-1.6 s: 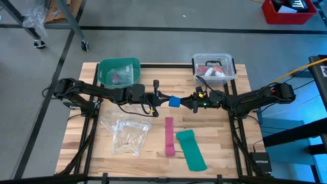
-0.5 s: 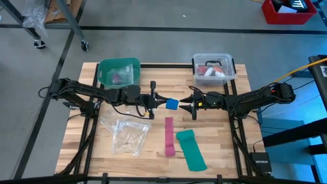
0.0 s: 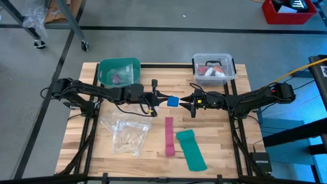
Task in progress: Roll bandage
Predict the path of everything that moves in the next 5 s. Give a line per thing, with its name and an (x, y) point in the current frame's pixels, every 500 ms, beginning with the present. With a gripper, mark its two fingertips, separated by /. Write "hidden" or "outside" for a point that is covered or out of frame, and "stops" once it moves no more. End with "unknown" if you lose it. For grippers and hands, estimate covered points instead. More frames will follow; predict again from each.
blue rolled bandage: (173, 101) (172, 96) (170, 93) (171, 97) (172, 100) (173, 103) (173, 102) (177, 101) (186, 99) (189, 111) (187, 114)
robot's left gripper: (171, 98)/(171, 99) (170, 91)/(170, 91) (170, 94)/(170, 94) (170, 99)/(170, 99) (172, 102)/(172, 102) (172, 102)/(172, 102) (172, 102)/(172, 102) (169, 95)/(169, 98) (164, 88)/(166, 92) stops
robot's right gripper: (179, 103)/(181, 99) (179, 104)/(179, 100) (179, 103)/(180, 98) (179, 101)/(180, 96) (179, 99)/(180, 93) (175, 102)/(175, 95) (172, 101)/(172, 100) (175, 95)/(175, 95) (187, 98)/(187, 97) (190, 111)/(190, 110) (188, 113)/(187, 111)

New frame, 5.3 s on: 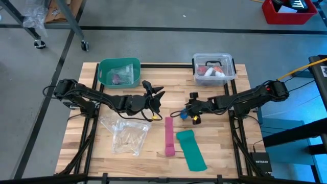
clear plastic bag: (137, 116) (138, 116) (138, 116) (139, 115) (140, 114) (141, 114) (142, 116) (144, 114) (146, 111) (150, 109) (153, 108)
robot's left gripper: (164, 87)/(165, 91) (156, 83)/(158, 86) (142, 105)/(144, 110) (138, 118)/(139, 122) (146, 122)/(146, 127) (148, 122)/(148, 124) (152, 120)/(152, 120) (149, 110)/(149, 110) (143, 101)/(143, 101) (142, 104)/(142, 104) (142, 106)/(142, 106)
robot's right gripper: (186, 111)/(185, 105) (181, 109)/(180, 102) (177, 112)/(176, 104) (174, 113)/(173, 105) (174, 113)/(173, 105) (174, 113)/(173, 105) (174, 113)/(173, 105) (174, 113)/(173, 105) (172, 112)/(171, 104) (167, 108)/(167, 100) (166, 108)/(166, 99)

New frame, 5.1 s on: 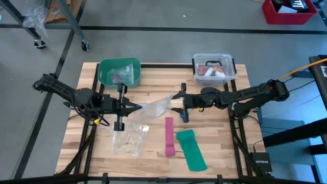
clear plastic bag: (154, 108) (158, 108) (160, 113) (161, 123) (157, 121) (154, 119) (150, 115) (149, 116) (148, 117) (145, 119) (142, 120)
robot's left gripper: (142, 107)/(142, 107) (144, 108)/(144, 108) (145, 107)/(145, 111) (152, 103)/(153, 110) (166, 107)/(167, 114) (166, 102)/(168, 108) (167, 101)/(168, 108) (167, 97)/(168, 101) (167, 102)/(167, 102) (162, 107)/(162, 107) (162, 107)/(162, 107)
robot's right gripper: (166, 108)/(166, 99) (166, 104)/(166, 104) (169, 103)/(169, 103) (171, 105)/(171, 105) (171, 103)/(171, 103) (171, 102)/(171, 102) (170, 99)/(170, 99) (170, 100)/(170, 100) (169, 102)/(170, 100) (167, 107)/(167, 102) (164, 110)/(164, 105)

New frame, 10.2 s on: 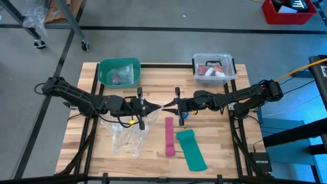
clear plastic bag: (139, 120) (140, 120) (140, 119) (141, 119) (142, 119) (139, 120) (135, 121) (136, 122) (136, 122) (136, 122) (145, 116)
robot's left gripper: (161, 106)/(161, 106) (161, 106)/(161, 106) (161, 105)/(161, 105) (160, 103)/(160, 103) (160, 103)/(160, 103) (157, 103)/(157, 103) (152, 109)/(152, 109) (153, 110)/(153, 110) (153, 110)/(153, 110) (152, 112)/(152, 112) (152, 104)/(152, 108)
robot's right gripper: (162, 109)/(162, 107) (162, 110)/(162, 108) (163, 111)/(163, 110) (165, 113)/(164, 111) (167, 114)/(166, 113) (166, 116)/(165, 111) (162, 110)/(161, 103) (160, 109)/(160, 102) (156, 112)/(156, 105) (157, 109)/(157, 109) (162, 101)/(162, 100)

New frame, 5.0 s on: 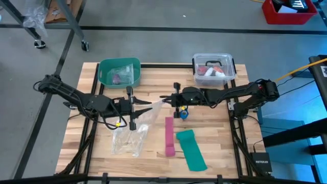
blue rolled bandage: (184, 114) (184, 114) (184, 114) (184, 114) (184, 114) (184, 114) (184, 114) (184, 113) (187, 113) (187, 101) (186, 90)
clear plastic bag: (145, 116) (161, 94) (173, 89) (174, 91) (172, 91) (172, 92) (173, 93) (173, 93) (176, 94) (177, 96) (178, 96)
robot's left gripper: (152, 104)/(152, 108) (157, 105)/(158, 109) (170, 102)/(172, 108) (179, 110)/(179, 115) (183, 113)/(182, 118) (183, 115)/(182, 120) (186, 113)/(184, 118) (185, 115)/(184, 117) (186, 116)/(186, 117) (189, 103)/(189, 103) (189, 93)/(189, 93)
robot's right gripper: (162, 101)/(162, 100) (179, 82)/(179, 82) (189, 80)/(189, 80) (190, 81)/(190, 81) (189, 82)/(189, 82) (189, 82)/(189, 82) (189, 82)/(189, 82) (190, 82)/(190, 82) (191, 82)/(191, 82) (194, 83)/(194, 83) (191, 90)/(191, 90)

